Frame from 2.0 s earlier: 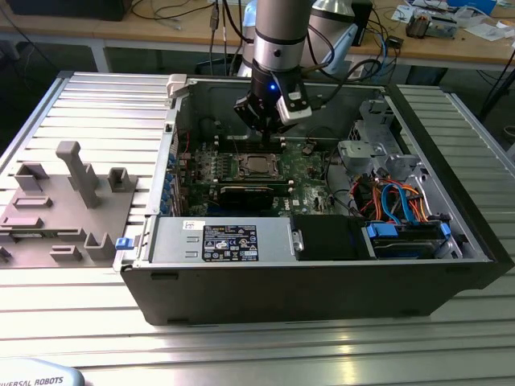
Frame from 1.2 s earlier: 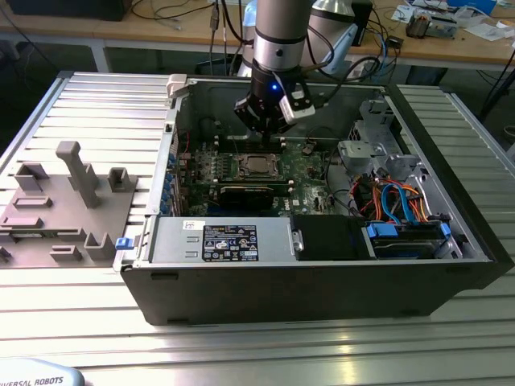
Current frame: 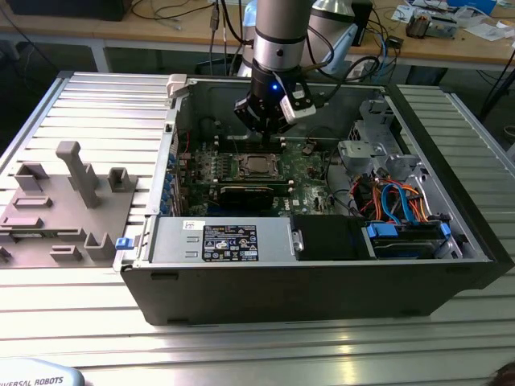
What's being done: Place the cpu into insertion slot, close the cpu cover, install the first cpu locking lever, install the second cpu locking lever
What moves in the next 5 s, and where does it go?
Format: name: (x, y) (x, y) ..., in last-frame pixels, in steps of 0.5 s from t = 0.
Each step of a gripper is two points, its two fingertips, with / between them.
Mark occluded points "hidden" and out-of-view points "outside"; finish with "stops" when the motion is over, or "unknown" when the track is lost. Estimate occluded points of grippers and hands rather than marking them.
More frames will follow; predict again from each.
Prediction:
gripper: (265, 147)/(264, 147) (261, 147)/(261, 147) (256, 146)/(256, 146) (252, 146)/(252, 146) (249, 146)/(248, 146) (246, 146)/(246, 146) (244, 146)/(244, 146) (242, 146)/(242, 146) (239, 146)/(239, 146) (235, 146)/(235, 146) (233, 146)/(233, 146)

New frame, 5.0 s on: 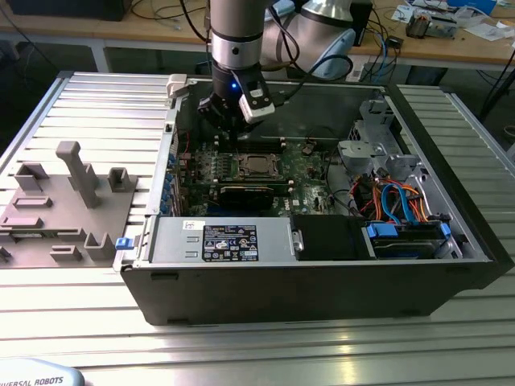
gripper: (233, 146)/(233, 146) (231, 146)/(231, 146) (230, 146)/(229, 146) (229, 146)/(229, 146) (228, 146)/(228, 146) (228, 146)/(227, 146) (226, 146)/(226, 146) stops

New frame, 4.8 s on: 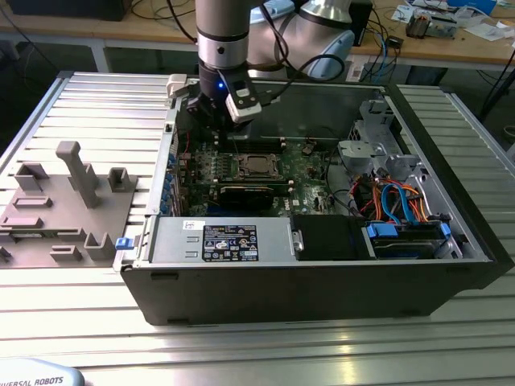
metal cpu locking lever: (236, 146) (236, 146) (236, 146) (236, 146) (236, 146) (236, 146) (238, 145) (241, 145) (247, 146) (252, 147) (254, 148)
gripper: (223, 146)/(223, 146) (222, 145)/(221, 145) (221, 142)/(221, 142) (222, 139)/(222, 139) (224, 138)/(224, 138) (227, 137)/(226, 137) (230, 137)/(230, 137) (236, 137)/(235, 137) (241, 137)/(240, 137) (244, 137)/(244, 137) (248, 137)/(248, 137)

